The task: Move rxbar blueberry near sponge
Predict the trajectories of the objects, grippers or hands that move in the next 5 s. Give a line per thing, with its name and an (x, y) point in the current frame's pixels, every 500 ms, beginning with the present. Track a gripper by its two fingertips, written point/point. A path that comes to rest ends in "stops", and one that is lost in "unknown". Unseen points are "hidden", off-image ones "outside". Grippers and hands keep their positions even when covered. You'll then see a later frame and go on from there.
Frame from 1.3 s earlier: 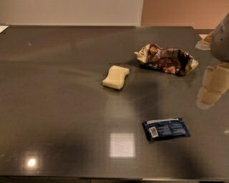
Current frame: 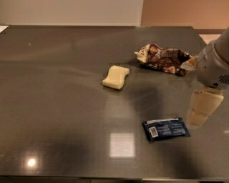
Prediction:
blue snack bar: (166, 129) (166, 129) (166, 129) (166, 129) (166, 129) (166, 129) (166, 129) (166, 129) (165, 129) (164, 126) (161, 112)
robot gripper: (191, 127)/(181, 67) (186, 137)/(174, 76) (182, 147)/(167, 85) (180, 152)/(164, 90) (179, 154)/(162, 93) (180, 155)/(161, 96) (181, 157)/(162, 99) (180, 155)/(162, 107) (176, 146)/(165, 113) (172, 135)/(166, 115) (168, 121)/(164, 102)

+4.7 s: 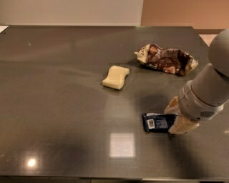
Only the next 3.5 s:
blue snack bar: (164, 123) (160, 107) (155, 97) (148, 89) (141, 82) (139, 83) (138, 85) (137, 86)
robot gripper: (171, 132)/(166, 113) (167, 115)/(162, 97) (160, 104)/(157, 88) (153, 96)/(150, 81) (145, 88)/(143, 75) (144, 88)/(141, 75) (142, 88)/(140, 76) (141, 88)/(138, 76)

